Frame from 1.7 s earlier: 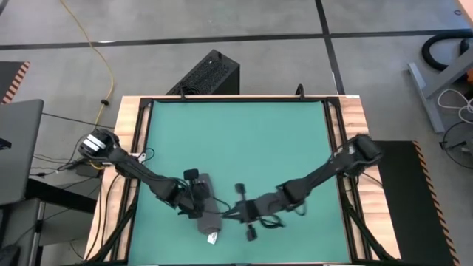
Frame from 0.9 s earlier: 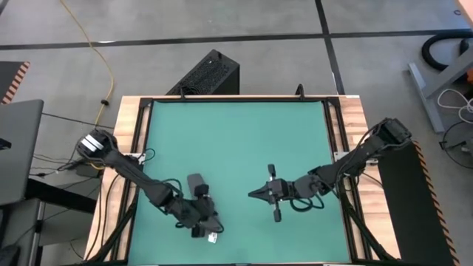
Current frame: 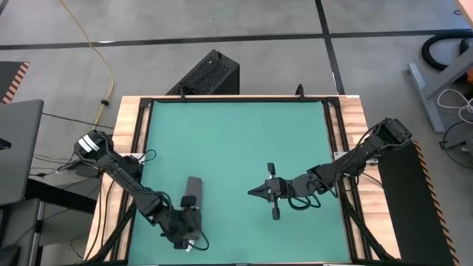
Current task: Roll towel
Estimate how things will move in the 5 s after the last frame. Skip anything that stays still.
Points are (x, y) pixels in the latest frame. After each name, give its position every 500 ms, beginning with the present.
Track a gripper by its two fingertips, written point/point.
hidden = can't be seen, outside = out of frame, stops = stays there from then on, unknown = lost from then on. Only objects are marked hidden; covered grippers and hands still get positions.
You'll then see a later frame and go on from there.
rolled gray towel: (192, 211) (192, 211) (188, 212) (188, 212) (184, 213) (181, 214) (181, 214) (180, 213) (180, 210) (180, 204) (180, 204)
robot's left gripper: (201, 227)/(201, 227) (209, 225)/(209, 225) (199, 228)/(199, 228) (209, 208)/(209, 208) (196, 200)/(196, 200) (198, 203)/(198, 203) (183, 209)/(183, 209) (181, 204)/(181, 204) (180, 192)/(180, 192) (180, 182)/(180, 182) (186, 181)/(186, 181)
robot's right gripper: (249, 194)/(249, 193) (250, 195)/(249, 194) (252, 200)/(252, 199) stops

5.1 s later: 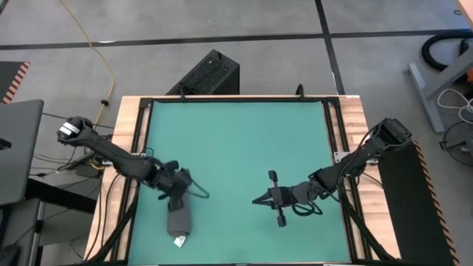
robot's left gripper: (186, 189)/(186, 189) (181, 216)/(181, 216) (203, 173)/(203, 173) (182, 152)/(182, 152) (185, 153)/(185, 153) (187, 155)/(187, 155) stops
robot's right gripper: (253, 203)/(253, 202) (253, 195)/(253, 194) (263, 163)/(263, 162) (279, 145)/(279, 144) (289, 140)/(289, 139) (289, 141)/(290, 141) (290, 147)/(291, 147) stops

